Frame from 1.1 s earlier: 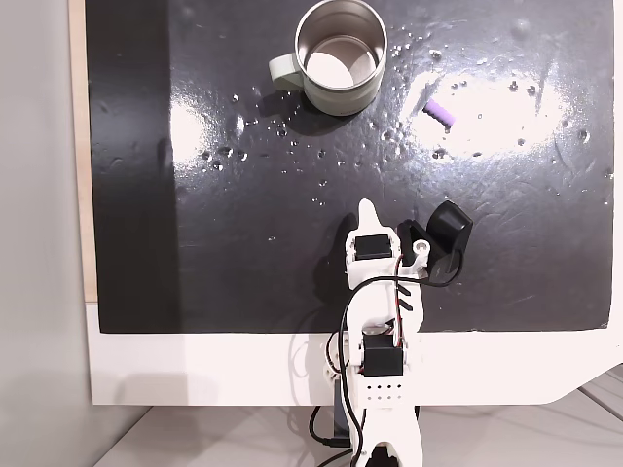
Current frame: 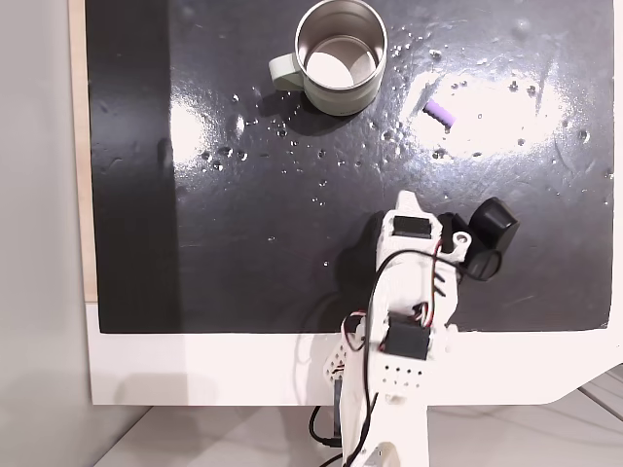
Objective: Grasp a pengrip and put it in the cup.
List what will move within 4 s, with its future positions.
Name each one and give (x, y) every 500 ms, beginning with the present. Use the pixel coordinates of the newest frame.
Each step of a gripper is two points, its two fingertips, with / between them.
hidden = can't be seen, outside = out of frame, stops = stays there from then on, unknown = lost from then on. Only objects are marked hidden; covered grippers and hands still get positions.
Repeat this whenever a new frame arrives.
gripper: (413, 192)/(413, 191) (457, 168)/(457, 168) (465, 145)/(468, 139) (446, 125)/(458, 99) (435, 127)/(445, 103) (436, 129)/(437, 128) (414, 84)/(414, 82) (363, 40)/(363, 38) (335, 46)/(335, 37)

